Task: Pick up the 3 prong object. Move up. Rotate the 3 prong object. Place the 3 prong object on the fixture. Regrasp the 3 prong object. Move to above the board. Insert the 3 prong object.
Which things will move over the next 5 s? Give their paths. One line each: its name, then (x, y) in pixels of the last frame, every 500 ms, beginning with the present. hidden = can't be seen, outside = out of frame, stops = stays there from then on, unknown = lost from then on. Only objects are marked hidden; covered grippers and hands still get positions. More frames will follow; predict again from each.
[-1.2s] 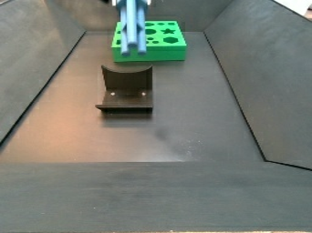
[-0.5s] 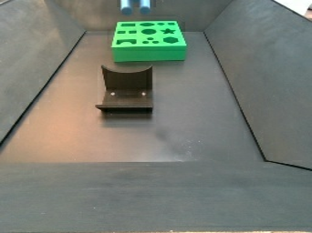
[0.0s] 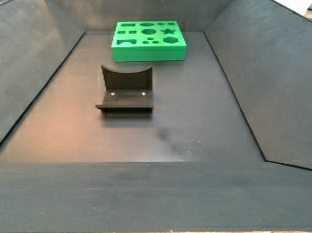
blue three-prong object: hidden hidden hidden hidden hidden hidden (155, 1) (155, 3) (152, 9) (152, 14) (153, 17)

